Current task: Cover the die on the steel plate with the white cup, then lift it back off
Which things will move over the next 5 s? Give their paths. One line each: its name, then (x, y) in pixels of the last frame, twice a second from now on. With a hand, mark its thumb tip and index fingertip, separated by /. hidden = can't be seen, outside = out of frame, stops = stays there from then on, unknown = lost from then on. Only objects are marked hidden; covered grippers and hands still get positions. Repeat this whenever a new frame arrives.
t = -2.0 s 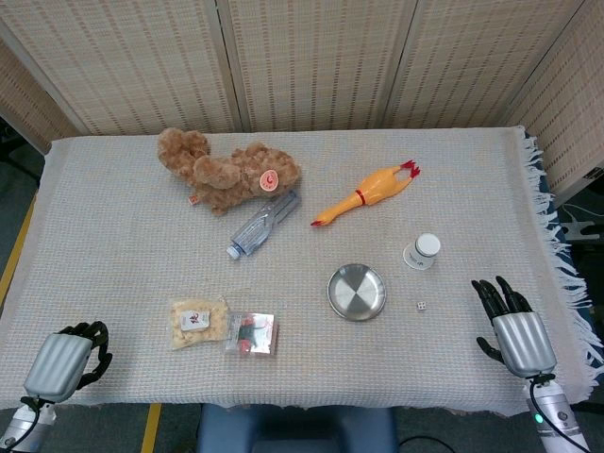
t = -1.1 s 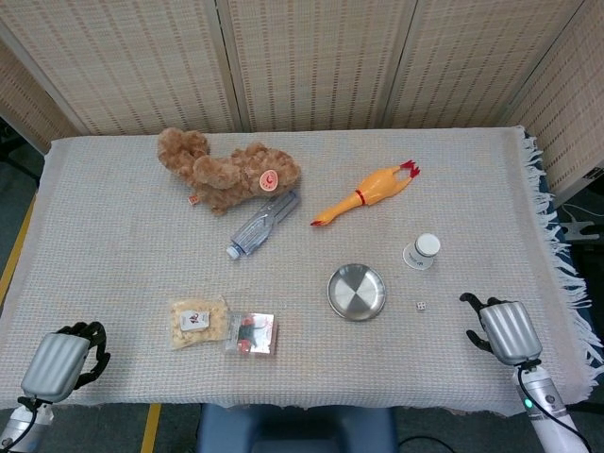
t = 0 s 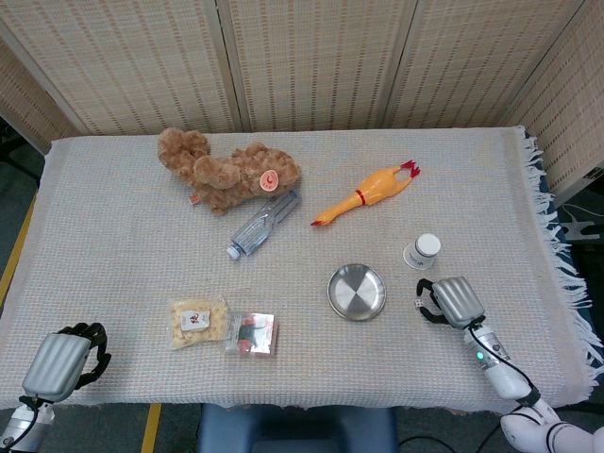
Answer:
small white die: (419, 303) (415, 299) (395, 300) (377, 300) (374, 298) (374, 298) (374, 298) (374, 298) (374, 298) hidden hidden
white paper cup: (422, 252) (422, 252) (422, 252) (422, 252) (422, 252) (422, 252) (422, 252) (423, 251) (394, 268) (372, 290) (371, 290)
right robot hand: (421, 309)/(419, 295) (415, 305)/(413, 294) (395, 306)/(393, 294) (380, 304)/(377, 289) (395, 292)/(389, 267) (415, 274)/(409, 243) (414, 267)/(410, 236) (414, 256)/(416, 242) (388, 270)/(391, 263) (366, 293)/(368, 284) (364, 292)/(367, 284)

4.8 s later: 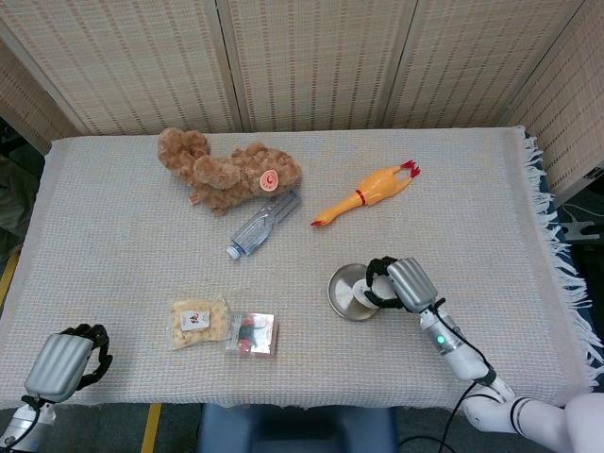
white paper cup: (373, 291) (367, 289) (356, 287) (359, 283) (358, 284) (358, 284) (356, 289) (360, 288) (357, 291) (356, 295) (361, 291)
right robot hand: (366, 293)/(369, 284) (361, 291)/(364, 282) (349, 287)/(353, 279) (352, 282)/(355, 274) (348, 284)/(351, 276) (347, 283)/(350, 277) (344, 290)/(347, 283) (346, 288)/(350, 281) (342, 293)/(347, 286) (340, 298)/(345, 290) (346, 294)/(351, 287)

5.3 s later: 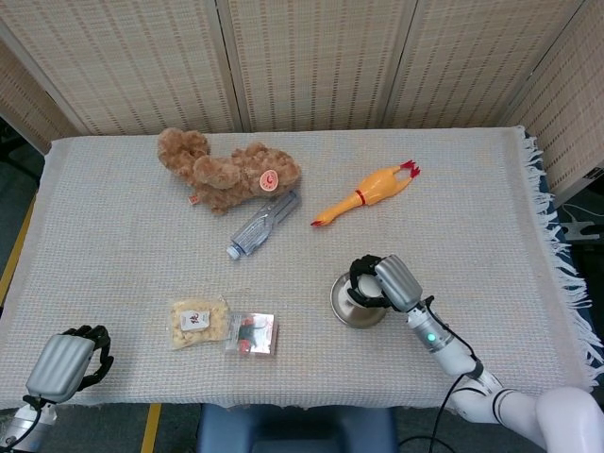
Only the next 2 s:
white paper cup: (364, 288) (417, 281) (429, 287) (424, 288) (424, 288)
right robot hand: (349, 291)/(354, 284) (403, 283)/(409, 277) (422, 292)/(420, 272) (437, 304)/(431, 263) (454, 309)/(451, 258)

